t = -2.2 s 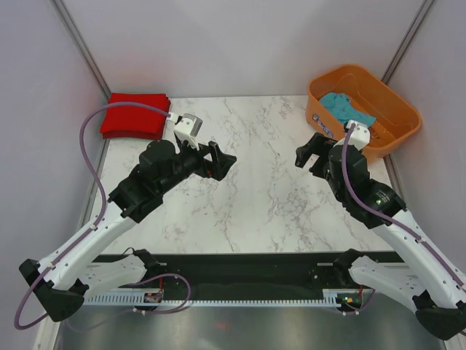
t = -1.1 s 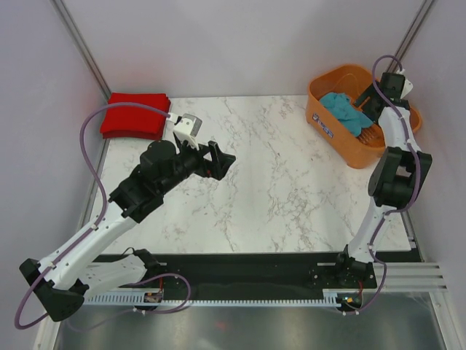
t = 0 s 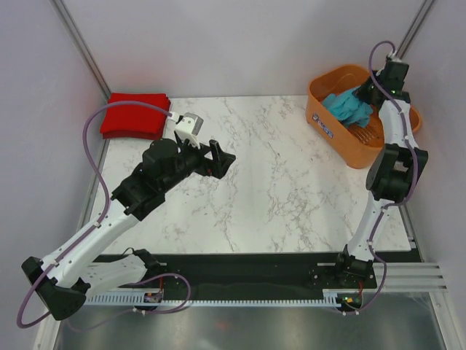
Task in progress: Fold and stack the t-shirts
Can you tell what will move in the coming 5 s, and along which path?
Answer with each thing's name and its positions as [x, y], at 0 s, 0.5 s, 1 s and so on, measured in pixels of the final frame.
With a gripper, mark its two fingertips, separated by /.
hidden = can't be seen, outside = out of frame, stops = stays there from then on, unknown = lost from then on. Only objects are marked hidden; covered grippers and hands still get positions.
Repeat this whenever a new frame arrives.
turquoise t-shirt: [349, 107] [342, 76] [268, 139] [243, 179] [243, 179] [248, 166] [254, 147] [253, 175] [249, 179] [236, 191] [234, 194]
robot's left gripper: [212, 147]/[234, 155] [210, 147]/[233, 154] [187, 142]/[212, 144] [205, 150]/[228, 152] [207, 180]/[224, 175] [226, 164]/[226, 164] [206, 135]/[206, 135] [209, 157]/[209, 157] [208, 166]/[208, 166] [201, 171]/[201, 171] [200, 177]/[200, 177]
robot's right gripper: [355, 92]/[355, 92] [375, 15]/[375, 15] [272, 144]/[278, 146] [285, 182]/[295, 185] [273, 190]/[282, 191] [276, 160]/[276, 160] [297, 137]/[297, 137] [294, 150]/[294, 150] [293, 156]/[294, 156] [297, 161]/[301, 162] [292, 209]/[296, 210]

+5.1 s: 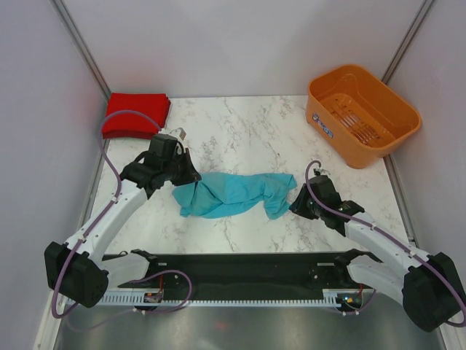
turquoise t-shirt: [234, 194] [234, 194] [234, 194] [239, 178] [246, 163] [250, 173] [262, 175] [267, 196] [263, 202] [259, 202] [253, 194]
robot's left gripper: [200, 177]/[200, 177] [199, 178]/[199, 178] [199, 179]/[199, 179] [192, 163]/[192, 163] [178, 140]/[178, 140] [172, 148]/[172, 148] [178, 168]/[178, 168] [188, 179]/[188, 179] [182, 187]/[196, 184] [192, 203]/[198, 201] [177, 162]/[177, 162]
robot's right gripper: [289, 208]/[294, 210] [285, 204]/[291, 206] [284, 205]/[291, 207] [296, 169]/[296, 169] [348, 121]/[348, 121] [353, 119]/[353, 119] [363, 123]/[363, 123] [350, 123]/[350, 123] [292, 138]/[292, 138] [286, 128]/[286, 128] [292, 115]/[292, 115]

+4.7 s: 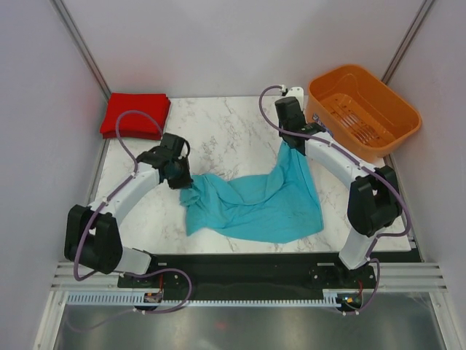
turquoise t-shirt: [258, 202] [248, 187] [246, 185] [248, 185] [251, 184] [251, 184] [250, 184] [250, 184] [250, 184] [249, 184] [246, 184]
robot's left gripper: [190, 186]/[190, 186] [166, 161]/[178, 159] [179, 191]/[191, 187] [193, 204]/[197, 203] [211, 189]/[212, 189] [189, 181]/[199, 179] [179, 200]/[184, 197] [181, 203]/[185, 199] [182, 200]/[182, 200] [169, 186]/[169, 186] [162, 182]/[162, 182]
robot's right gripper: [289, 126]/[289, 126] [291, 116]/[294, 116] [282, 152]/[291, 155] [296, 192]/[304, 198] [298, 192]/[307, 197] [298, 190]/[307, 195] [297, 189]/[306, 194] [297, 190]/[306, 195] [297, 190]/[306, 196] [302, 196]/[312, 204] [305, 212]/[314, 219]

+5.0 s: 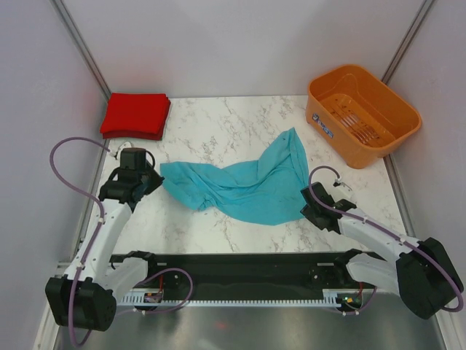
turquoise t-shirt: [246, 184] [242, 180] [239, 179] [238, 183] [240, 187] [239, 186] [236, 185] stops
robot's left gripper: [160, 179]/[160, 179] [149, 170]/[149, 170] [138, 153]/[138, 153] [150, 174]/[150, 174] [157, 182]/[157, 182] [156, 182]/[156, 182] [151, 182]/[151, 182] stops
robot's right gripper: [305, 212]/[314, 219] [311, 210]/[311, 210] [322, 176]/[322, 176] [315, 193]/[315, 193] [303, 187]/[308, 188] [305, 202]/[309, 203] [290, 186]/[294, 187] [292, 175]/[298, 176] [305, 198]/[309, 199] [306, 198]/[310, 200] [307, 194]/[307, 194]

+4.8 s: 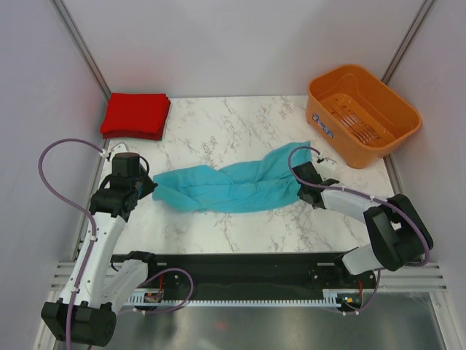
turquoise t-shirt: [235, 184] [234, 180] [218, 177] [223, 198] [234, 226] [242, 204] [246, 190] [245, 199] [242, 210] [242, 199] [242, 189]
robot's left gripper: [150, 183]/[150, 183] [150, 167]/[150, 167] [102, 131]/[102, 131] [53, 166]/[53, 166] [145, 102]/[145, 102] [183, 108]/[183, 108] [156, 79]/[156, 79] [74, 138]/[74, 138] [90, 99]/[90, 99] [180, 110]/[180, 110] [188, 107]/[188, 107]
robot's right gripper: [307, 195]/[308, 196] [312, 183]/[312, 183] [376, 137]/[376, 137] [425, 158]/[425, 158] [324, 134]/[324, 134] [309, 140]/[309, 140] [331, 104]/[331, 104] [397, 143]/[397, 143] [383, 119]/[383, 119] [312, 131]/[312, 131] [308, 129]/[308, 129]

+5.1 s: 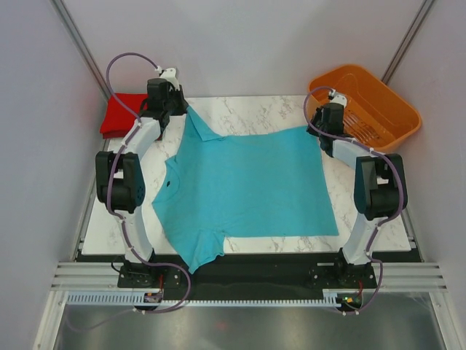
turquoise t-shirt: [242, 188] [242, 192] [242, 195] [242, 199] [242, 201] stops
robot's left gripper: [187, 104]/[187, 104] [180, 120]/[180, 120] [171, 133]/[171, 133] [168, 155]/[168, 155] [167, 180]/[167, 180] [166, 199]/[166, 199] [166, 205]/[166, 205] [163, 205]/[172, 196] [165, 161]/[176, 153] [175, 155]/[183, 149] [178, 156]/[184, 152]
robot's right gripper: [310, 124]/[310, 124] [314, 125]/[314, 125] [320, 128]/[320, 128] [319, 148]/[319, 148] [322, 163]/[322, 163] [323, 170]/[323, 170] [324, 173]/[324, 173] [321, 176]/[324, 177] [279, 172]/[284, 173] [234, 173]/[241, 174] [217, 164]/[224, 164]

